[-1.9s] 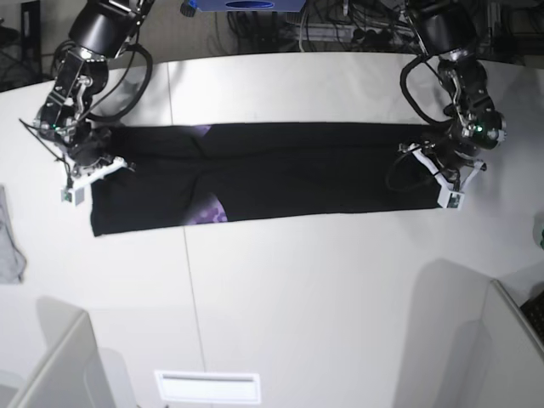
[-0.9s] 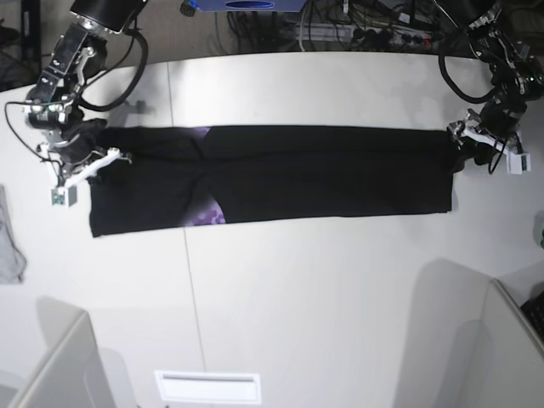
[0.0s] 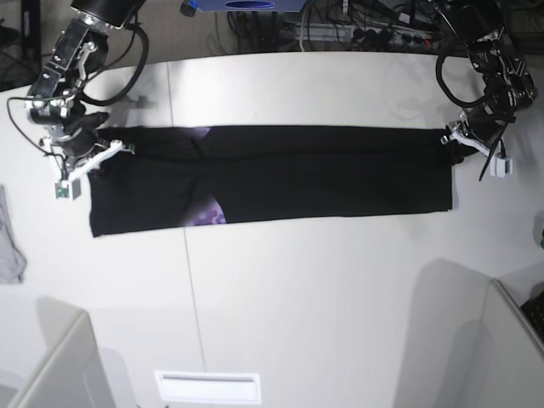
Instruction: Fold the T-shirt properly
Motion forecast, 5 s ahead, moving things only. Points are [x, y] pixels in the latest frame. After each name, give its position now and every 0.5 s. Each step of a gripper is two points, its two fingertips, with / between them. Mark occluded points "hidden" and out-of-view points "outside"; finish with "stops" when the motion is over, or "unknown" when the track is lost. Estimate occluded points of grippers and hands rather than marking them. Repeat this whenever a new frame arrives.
black T-shirt with purple and orange print: [266, 176] [281, 174] [287, 171] [269, 171] [253, 172] [245, 173] [242, 173] [239, 173] stops
robot's left gripper: [447, 165]/[441, 167] [462, 164]/[459, 165] [457, 167]/[453, 166] [396, 168]/[391, 166] [348, 163]/[344, 161] [307, 169]/[303, 166] [288, 181]/[284, 178] [276, 170]/[272, 167] [272, 174]/[268, 171] [267, 172]/[263, 169] [270, 187]/[246, 168]
robot's right gripper: [102, 181]/[102, 181] [102, 177]/[102, 177] [110, 176]/[110, 176] stops

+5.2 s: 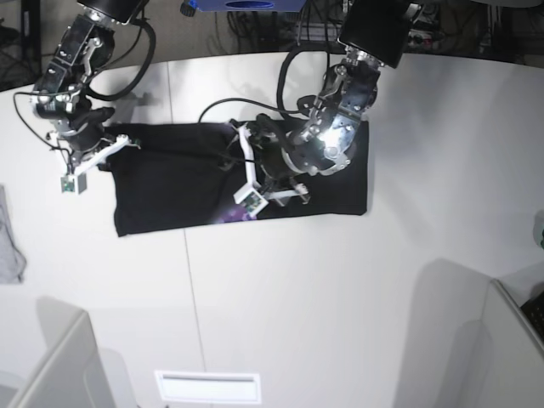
black T-shirt with purple and orange print: [237, 173] [237, 173] [237, 173] [237, 173] [237, 173] [235, 173] [226, 177] [228, 180] [246, 181] [257, 180] [269, 179]
robot's left gripper: [241, 186]/[219, 165] [253, 190]/[248, 186] [232, 152]/[232, 151] [382, 174]/[382, 174] [453, 153]/[453, 153] [452, 150]/[452, 150] [452, 151]/[452, 150] [452, 148]/[452, 148] [453, 148]/[453, 148] [449, 144]/[449, 143] [379, 160]/[379, 160]
robot's right gripper: [109, 175]/[108, 175] [107, 177]/[107, 177] [108, 185]/[108, 185] [139, 202]/[109, 197] [134, 199]/[114, 189] [155, 193]/[136, 184] [147, 187]/[144, 186] [138, 215]/[134, 214] [187, 217]/[183, 216] [210, 204]/[207, 203] [242, 196]/[238, 195]

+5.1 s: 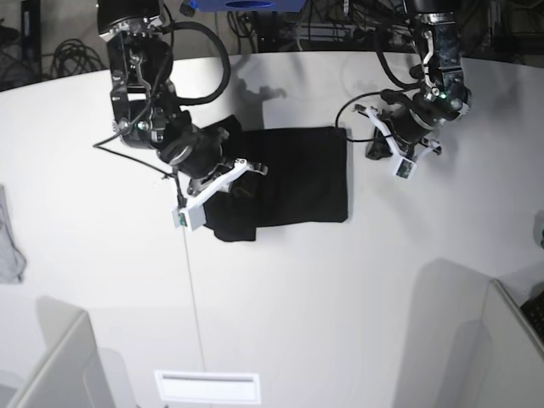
black T-shirt with purple and orange print: [272, 178] [277, 180] [281, 181] [280, 182] [281, 180] [283, 179] [284, 178] [286, 177] stops
robot's left gripper: [366, 158]/[366, 158] [358, 159]/[358, 159] [360, 158]/[360, 158] [383, 147]/[383, 146] [462, 134]/[462, 134] [465, 134]/[465, 134] [464, 129]/[464, 129] [465, 126]/[464, 126] [465, 126]/[465, 126] [464, 137]/[464, 137] [424, 155]/[395, 147]
robot's right gripper: [248, 199]/[244, 198] [261, 212]/[257, 211] [285, 211]/[281, 210] [272, 220]/[269, 218] [285, 209]/[281, 208] [289, 201]/[286, 201] [301, 205]/[275, 198] [325, 201]/[298, 198] [361, 194]/[333, 196] [285, 213]/[285, 213] [203, 202]/[202, 202]

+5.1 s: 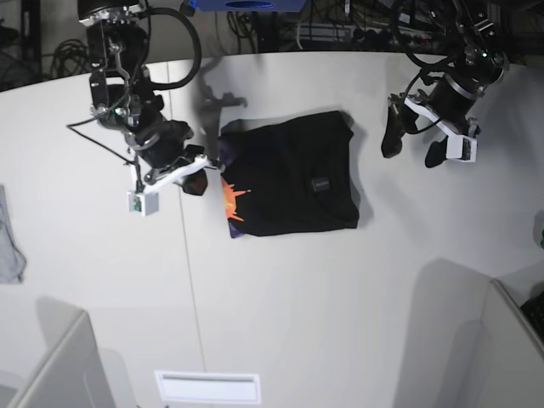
black T-shirt with purple and orange print: [290, 176] [290, 176] [290, 176] [290, 176] [281, 162] [272, 147] [271, 143] [269, 138] [267, 137] [265, 144] [262, 151]
robot's left gripper: [423, 166]/[385, 156] [376, 188]/[337, 177] [354, 188]/[319, 187] [336, 188]/[328, 188] [332, 185]/[328, 183] [295, 181]/[293, 176] [282, 181]/[284, 176] [262, 180]/[264, 175] [261, 184]/[263, 179] [256, 187]/[258, 183] [247, 209]/[256, 183]
robot's right gripper: [198, 199]/[198, 199] [140, 179]/[140, 179] [109, 172]/[109, 172] [109, 165]/[109, 165] [104, 152]/[104, 152] [84, 119]/[84, 119] [96, 100]/[96, 100] [100, 99]/[100, 99] stops

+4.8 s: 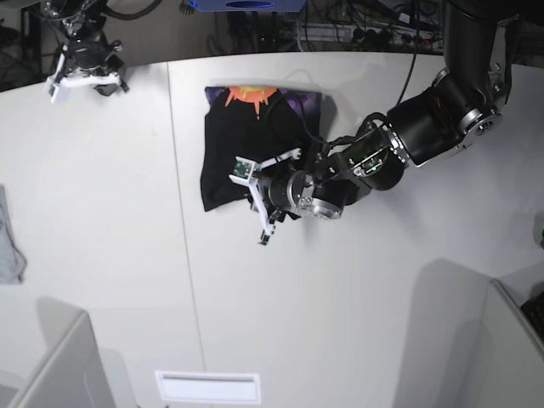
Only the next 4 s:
black T-shirt with purple and orange print: [262, 149] [263, 155] [264, 161] [265, 166] stops
robot's left gripper: [251, 191]/[255, 182] [250, 249]/[256, 217] [233, 288]/[231, 253] [345, 274]/[344, 274] [410, 185]/[410, 185] [416, 102]/[416, 102] [377, 24]/[377, 24] outside [358, 5]/[357, 5]
robot's right gripper: [103, 97]/[103, 97] [102, 101]/[102, 101] [101, 104]/[101, 104] [79, 129]/[78, 129] [66, 131]/[65, 131] [68, 95]/[68, 95] [87, 34]/[87, 34] outside outside

